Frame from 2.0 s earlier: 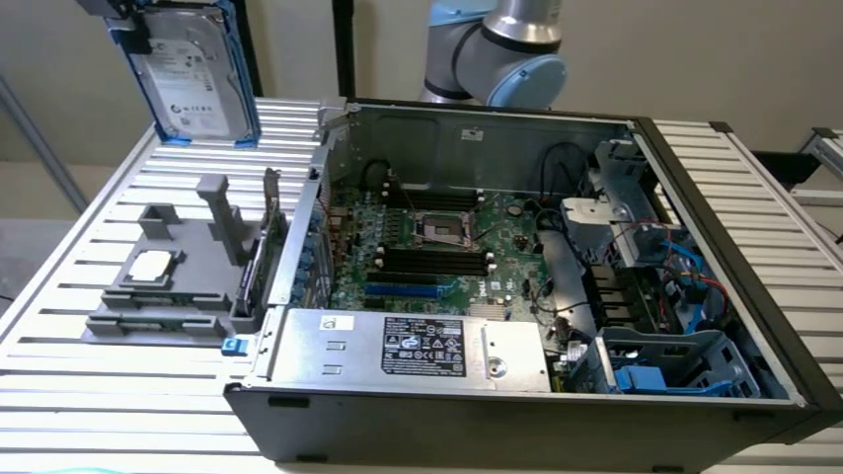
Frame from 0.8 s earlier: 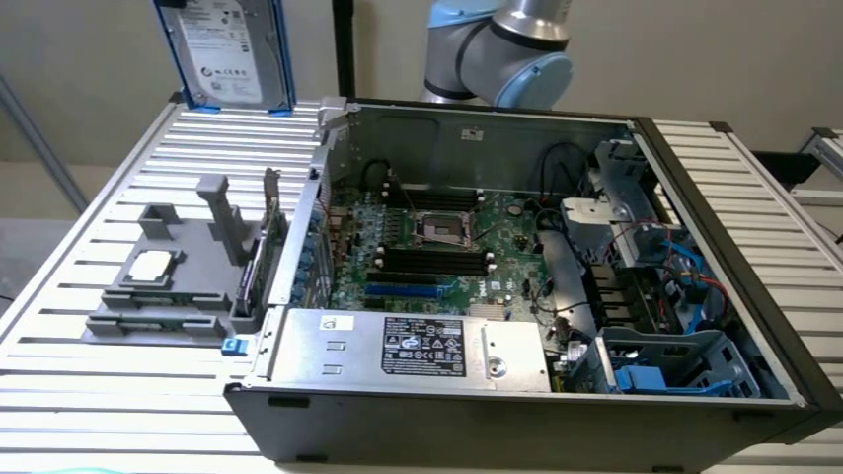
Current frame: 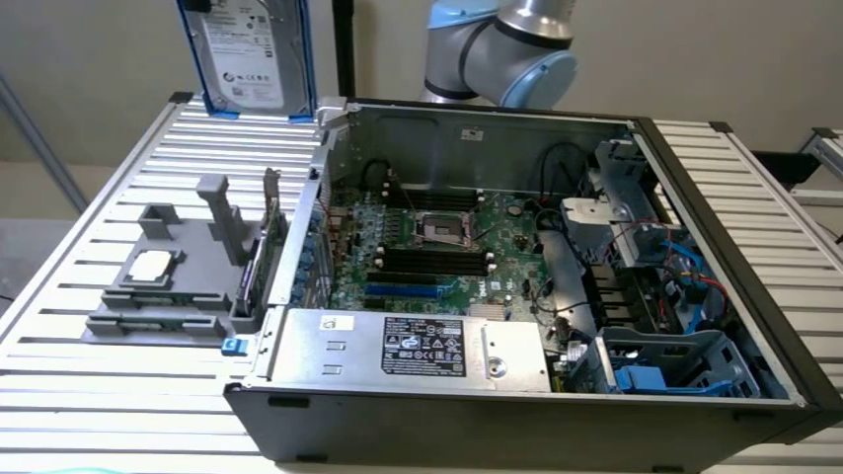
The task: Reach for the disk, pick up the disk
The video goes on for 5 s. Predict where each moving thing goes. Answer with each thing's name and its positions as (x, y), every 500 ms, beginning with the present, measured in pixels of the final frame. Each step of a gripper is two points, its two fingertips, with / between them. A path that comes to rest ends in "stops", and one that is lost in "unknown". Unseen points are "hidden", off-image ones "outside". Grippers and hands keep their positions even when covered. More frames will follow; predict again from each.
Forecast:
hard drive in blue caddy: (248, 39) (263, 46) (282, 53) (299, 59) (316, 66) (338, 72) (363, 79) (390, 84) (419, 90) (449, 95) (479, 102)
gripper: (198, 11)/(202, 3) (213, 16)/(217, 8) (234, 21)/(237, 14) (251, 28)/(254, 20) (266, 35)/(268, 26) (289, 43)/(291, 33) (316, 50)/(317, 40) (345, 58)/(346, 46) (375, 65)/(375, 53) (406, 72)/(405, 60) (438, 80)/(436, 68)

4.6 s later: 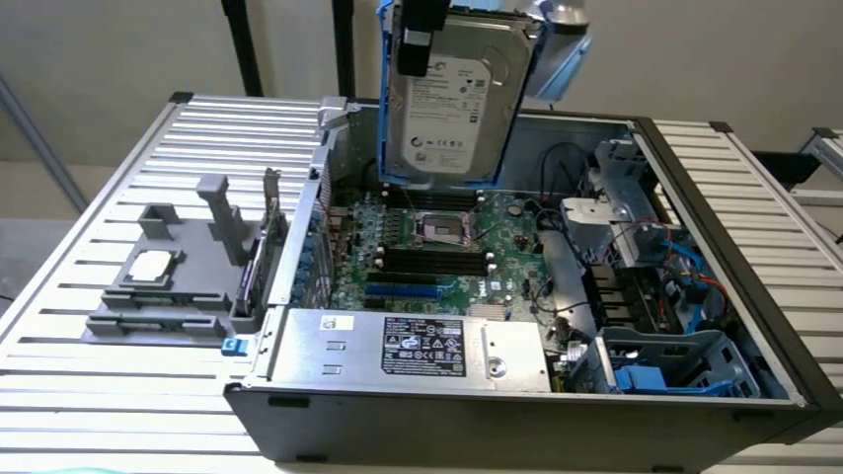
hard drive in blue caddy: (454, 96) (485, 104) (516, 113) (546, 123) (573, 133) (595, 144) (622, 157) (650, 170) (678, 183) (706, 196) (734, 204)
gripper: (412, 74)/(411, 62) (444, 82)/(442, 70) (478, 90)/(474, 79) (509, 100)/(504, 88) (536, 112)/(531, 98) (559, 125)/(553, 111) (587, 140)/(579, 125) (616, 155)/(607, 139) (646, 170)/(635, 154) (675, 185)/(662, 168) (713, 194)/(699, 176)

